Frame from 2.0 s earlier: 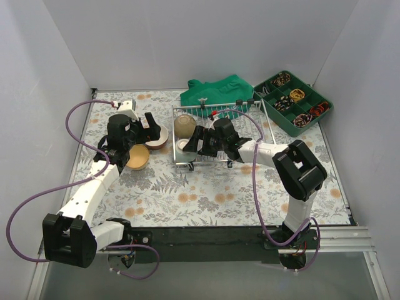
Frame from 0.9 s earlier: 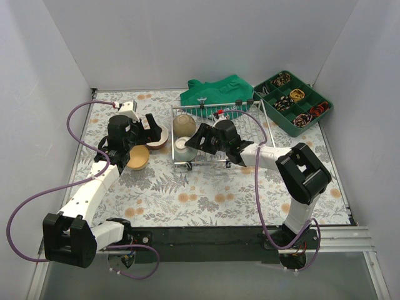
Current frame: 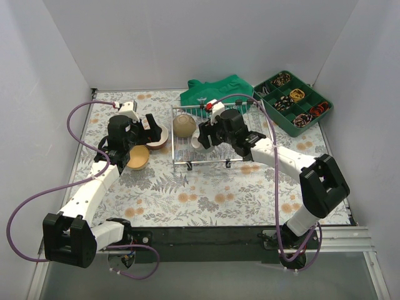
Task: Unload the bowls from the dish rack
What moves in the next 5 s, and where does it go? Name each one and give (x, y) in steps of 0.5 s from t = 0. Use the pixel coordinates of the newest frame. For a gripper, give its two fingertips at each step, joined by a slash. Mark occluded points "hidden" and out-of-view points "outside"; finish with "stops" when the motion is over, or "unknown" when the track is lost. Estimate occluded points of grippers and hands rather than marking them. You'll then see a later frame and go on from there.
pale green bowl: (203, 141) hidden (208, 141) (203, 142) (198, 145) (199, 144) (200, 142) (191, 129) (172, 137) (160, 155) (156, 168)
robot's left gripper: (140, 131)/(161, 129) (141, 131)/(162, 129) (146, 132)/(165, 130) (163, 129)/(180, 125) (178, 146)/(193, 142) (185, 151)/(194, 148) (191, 146)/(192, 146) (179, 133)/(180, 132) (158, 140)/(159, 140) (144, 166)/(145, 165) (146, 180)/(147, 179)
robot's right gripper: (198, 139)/(211, 131) (199, 147)/(207, 132) (204, 155)/(205, 141) (200, 154)/(196, 145) (198, 157)/(192, 150) (198, 156)/(192, 150) (196, 155)/(194, 152) (205, 156)/(201, 147) (211, 156)/(218, 143) (212, 161)/(226, 145) (210, 164)/(226, 149)

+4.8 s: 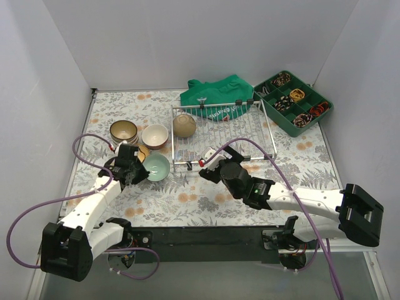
tan bowl with black interior: (184, 126) (184, 126) (184, 126) (184, 126) (184, 126) (184, 125) (184, 122) (191, 122) (202, 125) hidden (219, 130)
robot's left gripper: (145, 175)/(147, 174) (147, 177)/(151, 174) (132, 163)/(151, 150) (127, 118)/(149, 110) (124, 126)/(145, 117) (126, 125)/(146, 118) (127, 125)/(148, 117) (129, 126)/(149, 118) (129, 126)/(150, 119) (132, 126)/(152, 119) (137, 125)/(156, 120)
robot's right gripper: (210, 164)/(226, 148) (210, 164)/(226, 148) (207, 156)/(222, 140) (195, 146)/(202, 127) (188, 141)/(190, 121) (183, 140)/(184, 121) (184, 134)/(185, 116) (190, 132)/(192, 117) (198, 136)/(202, 122) (199, 132)/(207, 119) (207, 131)/(220, 121)

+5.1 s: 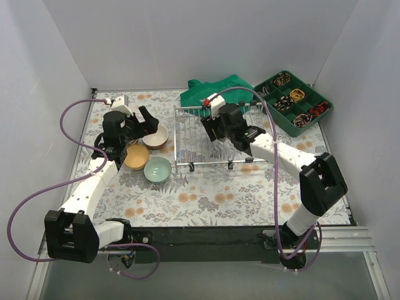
tan bowl with black interior: (219, 130) (220, 132) (212, 141) (208, 143) (206, 145) (189, 141) (166, 134) (153, 128) (139, 124) (128, 122) (124, 127)
robot's left gripper: (138, 125)/(158, 120) (153, 129)/(171, 126) (177, 137)/(193, 138) (188, 138)/(202, 140) (201, 141)/(202, 141) (187, 142)/(189, 142) (152, 138)/(153, 137) (144, 136)/(145, 135) (145, 135)/(147, 134) (114, 131)/(115, 130) (111, 133)/(117, 129)
robot's right gripper: (208, 130)/(221, 121) (213, 128)/(227, 124) (209, 136)/(222, 133) (207, 136)/(218, 133) (208, 135)/(218, 133) (217, 137)/(229, 132) (236, 145)/(254, 138) (241, 152)/(260, 145) (242, 157)/(260, 149) stops

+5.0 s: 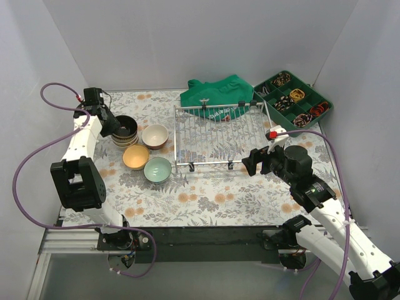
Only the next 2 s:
robot's left gripper: (111, 133)/(117, 129) (103, 133)/(121, 121) (103, 135)/(128, 128) (87, 166)/(109, 158) (96, 165)/(118, 157)
robot's right gripper: (242, 159)/(260, 151) (244, 159)/(263, 152) (269, 151)/(293, 150) (287, 156)/(313, 158) (285, 158)/(311, 159)

